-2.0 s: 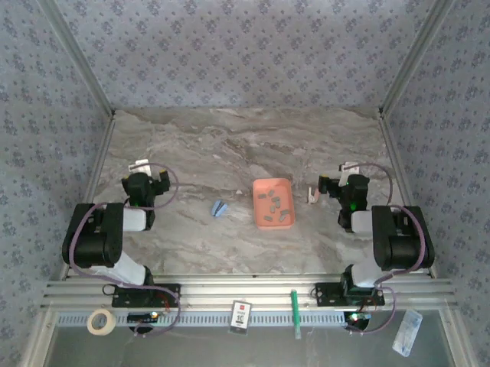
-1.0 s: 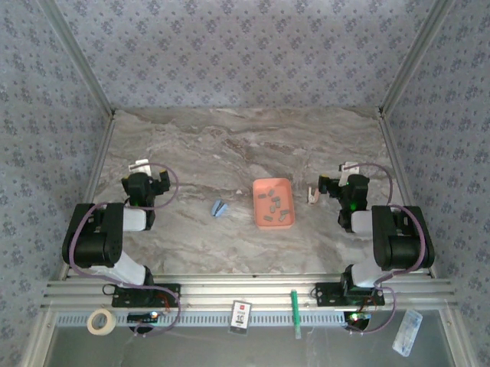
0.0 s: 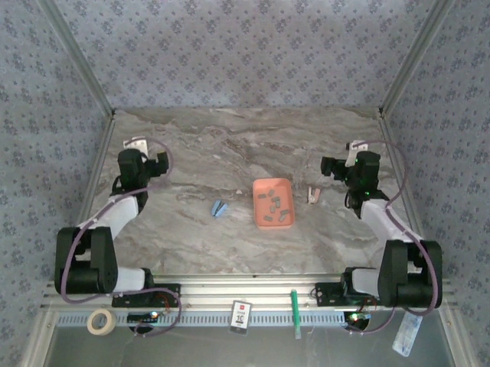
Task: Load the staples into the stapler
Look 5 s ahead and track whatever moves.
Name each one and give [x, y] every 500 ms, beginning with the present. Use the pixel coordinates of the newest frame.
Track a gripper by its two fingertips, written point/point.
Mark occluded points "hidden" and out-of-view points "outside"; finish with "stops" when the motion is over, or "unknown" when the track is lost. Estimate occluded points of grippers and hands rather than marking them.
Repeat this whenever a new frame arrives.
pink mini stapler: [313, 196] [313, 196] [313, 196] [313, 196] [302, 192] [272, 183] [250, 177] hidden hidden [248, 186] [247, 188]
robot's left gripper: [134, 157]/[160, 154] [190, 165]/[212, 168] [198, 175]/[218, 177] [199, 178]/[217, 180] [203, 172]/[221, 175] [222, 156]/[236, 162] [236, 170]/[246, 182] [240, 172]/[248, 180] [242, 174]/[247, 178] [242, 182]/[243, 183] [242, 190]/[242, 193]
robot's right gripper: [327, 158]/[354, 160] [312, 176]/[337, 181] [306, 194]/[327, 199] [307, 198]/[319, 200] [306, 187]/[316, 187] [275, 177]/[282, 172] [251, 183]/[257, 175] [245, 184]/[251, 174] [245, 182]/[251, 173] [253, 189]/[264, 171] [247, 199]/[250, 184]

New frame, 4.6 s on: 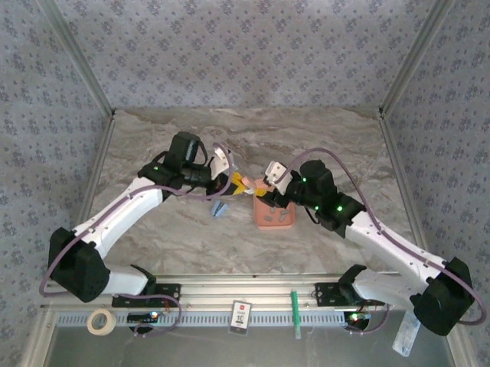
pink mini stapler: [248, 186] [246, 189] [245, 192] [244, 194] [244, 195] [243, 196] [249, 192] [254, 188] [258, 184] stops
robot's left gripper: [243, 184]/[243, 185] [242, 190]/[242, 193] [241, 191]/[241, 198] [240, 189]/[240, 198] [239, 194]/[239, 196] [238, 195]/[238, 198] [238, 193]/[238, 196] [240, 188]/[240, 197] [237, 183]/[238, 199] [246, 181]/[246, 190] [242, 188]/[242, 191]
robot's right gripper: [256, 189]/[265, 173] [245, 199]/[248, 186] [245, 199]/[246, 192] [246, 197]/[247, 191] [245, 200]/[247, 188] [243, 201]/[244, 189] [247, 196]/[247, 190] [256, 189]/[257, 183] [260, 184]/[261, 179] [253, 191]/[254, 185] [259, 183]/[260, 177]

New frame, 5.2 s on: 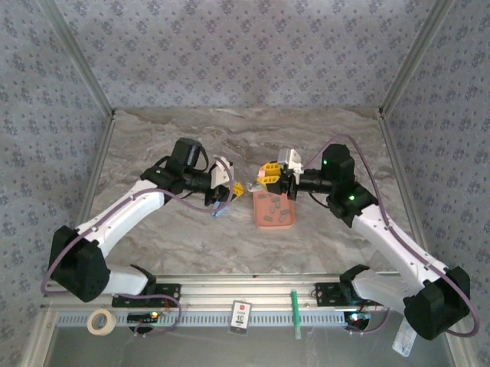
pink mini stapler: [257, 182] [255, 186] [253, 188] [252, 187] [252, 185] [248, 182] [235, 199] [237, 201] stops
robot's left gripper: [242, 190]/[242, 194] [241, 181]/[241, 197] [250, 182]/[250, 199] [253, 184]/[252, 200] [255, 189]/[255, 196] [244, 176]/[248, 179] [232, 199]/[237, 198] [235, 202]/[240, 201] [233, 205]/[239, 204] [230, 206]/[241, 204] [216, 197]/[229, 195]
robot's right gripper: [259, 179]/[260, 173] [257, 181]/[258, 176] [252, 185]/[253, 180] [251, 187]/[251, 182] [250, 186]/[251, 181] [264, 178]/[275, 162] [278, 178]/[293, 173] [279, 180]/[295, 175] [280, 179]/[296, 175] [280, 180]/[296, 176] [277, 182]/[292, 178]

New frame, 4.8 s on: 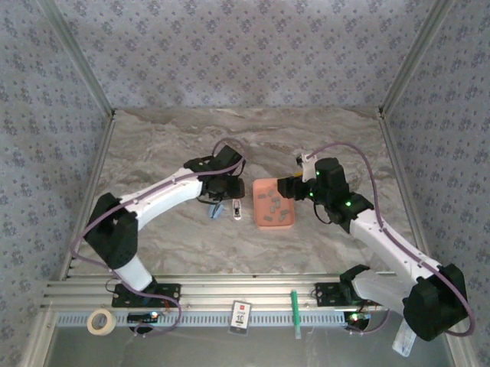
blue mini stapler: [216, 210] [215, 210] [215, 210] hidden [219, 190] hidden hidden hidden [235, 205] [236, 208] [237, 210]
robot's left gripper: [226, 194]/[239, 192] [208, 206]/[222, 206] [210, 212]/[220, 213] [209, 208]/[217, 209] [212, 192]/[218, 195] [218, 193]/[222, 199] [221, 192]/[225, 200] [221, 189]/[226, 199] [225, 189]/[230, 209] [232, 200]/[233, 216] [234, 208]/[234, 218]
robot's right gripper: [279, 180]/[295, 176] [276, 182]/[290, 177] [276, 184]/[290, 178] [273, 186]/[287, 180] [247, 188]/[260, 183] [229, 195]/[240, 190] [223, 194]/[232, 192] [224, 194]/[228, 193] [236, 197]/[239, 193] [241, 215]/[240, 209] [239, 216]/[239, 210]

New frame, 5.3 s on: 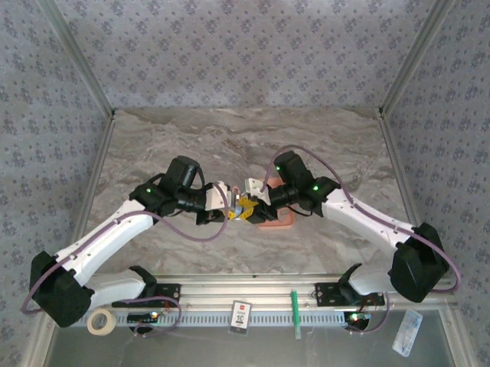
blue mini stapler: [237, 210] [239, 211] [242, 209] [242, 206] [242, 204] [241, 205] [240, 206] [241, 205] [243, 204] stops
robot's left gripper: [234, 209]/[234, 214] [236, 208]/[235, 213] [238, 205]/[239, 209] [239, 204]/[239, 208] [239, 203]/[239, 207] [239, 199]/[239, 211] [240, 203]/[240, 216] [242, 205]/[242, 211] [240, 200]/[240, 205] [238, 191]/[238, 195] [236, 191]/[237, 196]
robot's right gripper: [240, 217]/[239, 208] [244, 218]/[244, 204] [247, 218]/[248, 207] [246, 214]/[247, 201] [246, 213]/[247, 200] [246, 211]/[247, 204] [245, 213]/[246, 207] [246, 214]/[246, 207] [253, 213]/[253, 207] [256, 215]/[258, 204] [256, 210]/[261, 194]

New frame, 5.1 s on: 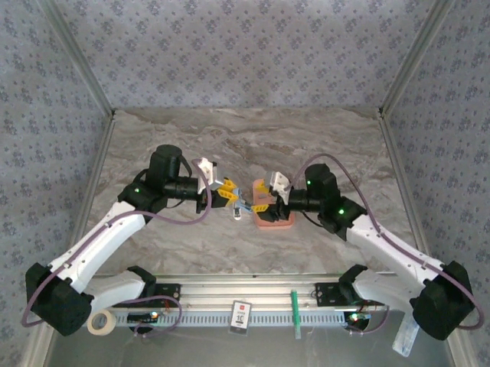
blue mini stapler: [241, 201] [240, 199] [250, 188] [308, 186] [318, 206] stops
robot's left gripper: [236, 191]/[237, 196] [237, 192]/[237, 196] [236, 178]/[240, 199] [222, 174]/[240, 190] [219, 175]/[239, 189] [219, 175]/[238, 189] [218, 175]/[238, 188] [204, 189]/[227, 192] [192, 195]/[215, 193] [190, 198]/[213, 195] [190, 199]/[213, 196]
robot's right gripper: [252, 208]/[256, 191] [238, 209]/[240, 196] [248, 197]/[250, 192] [302, 186]/[306, 186] [316, 203]/[319, 204] [314, 199]/[320, 199] [310, 196]/[322, 197] [287, 188]/[298, 188] [268, 201]/[276, 201] [267, 208]/[275, 208] [266, 208]/[274, 207]

